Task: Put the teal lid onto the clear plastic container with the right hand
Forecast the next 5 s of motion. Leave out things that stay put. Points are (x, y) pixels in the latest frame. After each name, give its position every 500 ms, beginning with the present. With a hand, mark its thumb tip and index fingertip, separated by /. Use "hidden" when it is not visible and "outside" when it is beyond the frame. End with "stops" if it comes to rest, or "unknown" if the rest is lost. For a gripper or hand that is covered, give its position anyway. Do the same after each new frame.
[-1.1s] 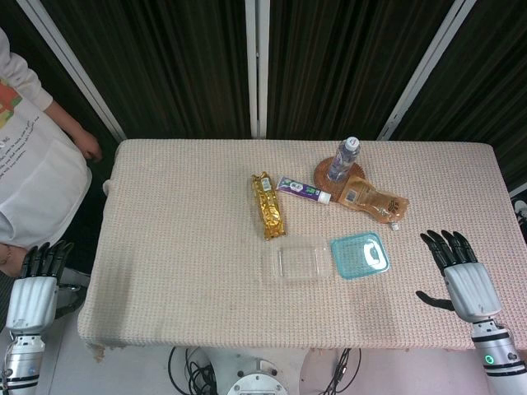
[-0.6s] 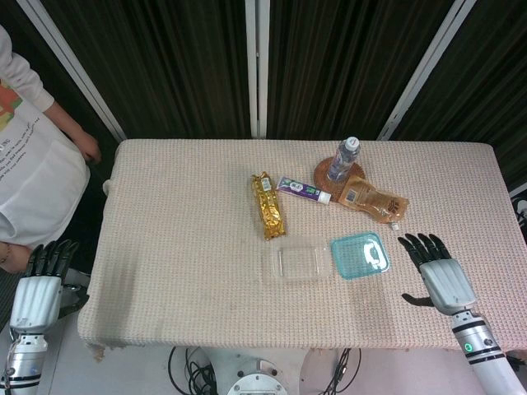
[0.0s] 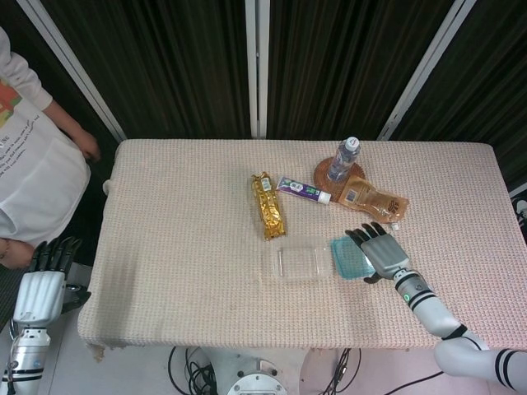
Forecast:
teal plastic lid: (360, 255) (359, 256) (362, 253) (356, 253) (335, 255) (310, 257) (305, 259) stops
right robot hand: (364, 280)/(345, 231) (363, 278)/(344, 230) (362, 275)/(348, 230) (354, 277)/(345, 232) (334, 280)/(324, 234) (311, 281)/(300, 236) (306, 282)/(294, 237) (302, 283)/(291, 238) (303, 282)/(294, 237) (302, 282)/(295, 237) (298, 282)/(292, 235)

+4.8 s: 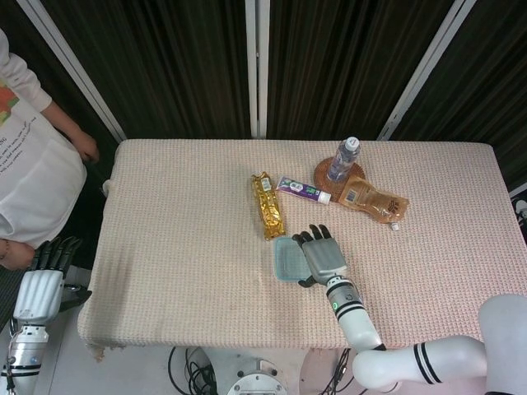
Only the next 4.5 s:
right robot hand: (298, 282)/(292, 237) (298, 281)/(291, 232) (299, 282)/(290, 230) (301, 291)/(286, 238) (302, 315)/(276, 264) (301, 315)/(273, 265) (301, 310)/(275, 260) (295, 290)/(274, 239) (291, 283)/(271, 233) (291, 284)/(272, 234)

